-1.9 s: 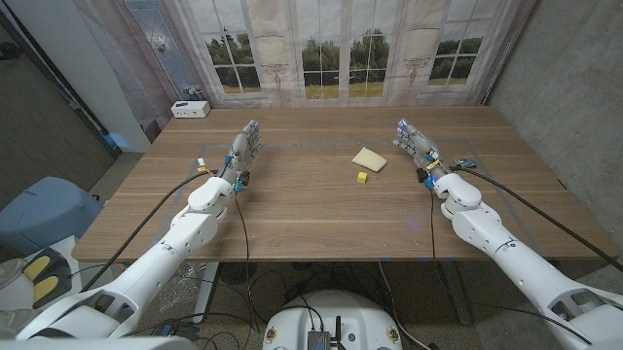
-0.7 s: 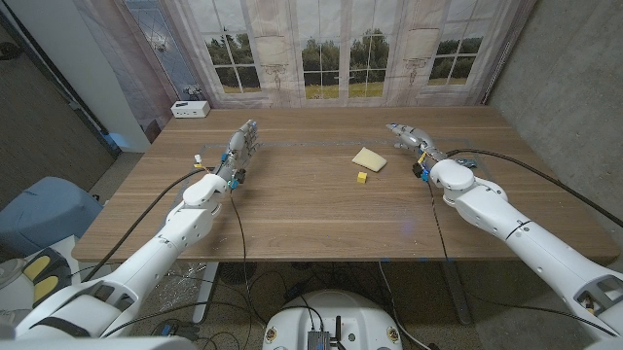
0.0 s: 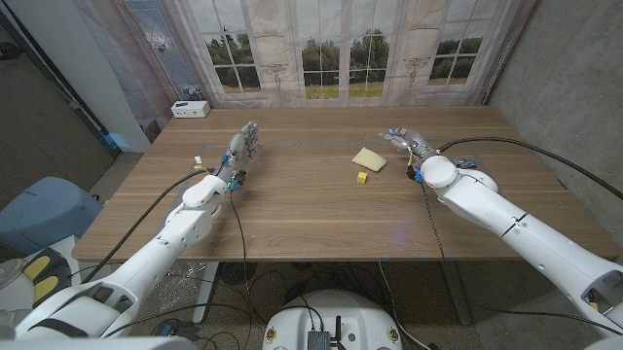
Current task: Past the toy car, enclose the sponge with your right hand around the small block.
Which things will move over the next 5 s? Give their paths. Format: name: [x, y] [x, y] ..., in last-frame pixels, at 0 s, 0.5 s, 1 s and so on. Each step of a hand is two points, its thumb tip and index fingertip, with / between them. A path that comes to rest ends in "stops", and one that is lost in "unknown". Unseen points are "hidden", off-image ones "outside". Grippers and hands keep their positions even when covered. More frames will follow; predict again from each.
left robot hand: [248, 126]/[252, 122] [245, 127]/[248, 122] [241, 128]/[245, 123] [238, 130]/[242, 124] [235, 131]/[240, 125] [232, 132]/[237, 126] stops
right robot hand: [379, 134]/[390, 130] [376, 139]/[386, 132] [367, 142]/[379, 133] [361, 144]/[375, 135] [356, 146]/[371, 136] [352, 148]/[369, 139] [351, 151]/[367, 143] [353, 156]/[367, 146] [354, 160]/[369, 149] stops

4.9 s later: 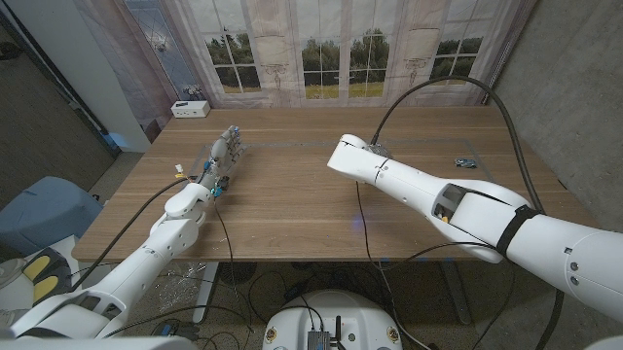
right robot hand: [356, 161]/[372, 153] [357, 163]/[372, 154] [357, 165]/[373, 155] [357, 167]/[373, 157] [355, 169]/[372, 159] [353, 172]/[370, 159] stops

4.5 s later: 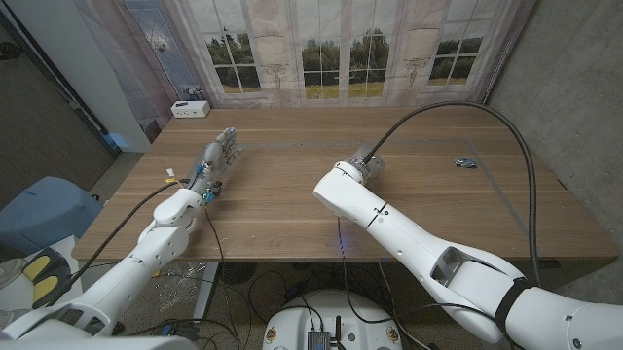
right robot hand: [350, 172]/[369, 156] [350, 174]/[368, 158] [350, 177]/[368, 161] [350, 179]/[367, 163] [349, 180]/[367, 163] [349, 178]/[367, 161] [351, 174]/[366, 157] [352, 163]/[363, 150] [353, 153]/[361, 142] [353, 148]/[360, 138] [353, 146]/[360, 134]

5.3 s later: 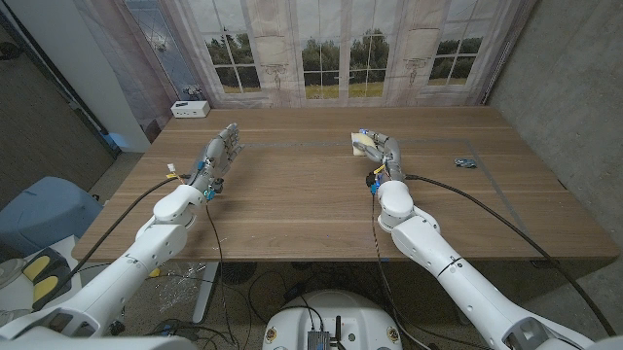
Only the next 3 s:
pale yellow sponge: [364, 144] [366, 143] [368, 143] [370, 142] [373, 142] stops
right robot hand: [353, 144]/[360, 131] [357, 140]/[363, 128] [361, 136]/[365, 125] [365, 133]/[368, 122] [369, 132]/[372, 122] [372, 130]/[375, 121] [375, 129]/[378, 121]

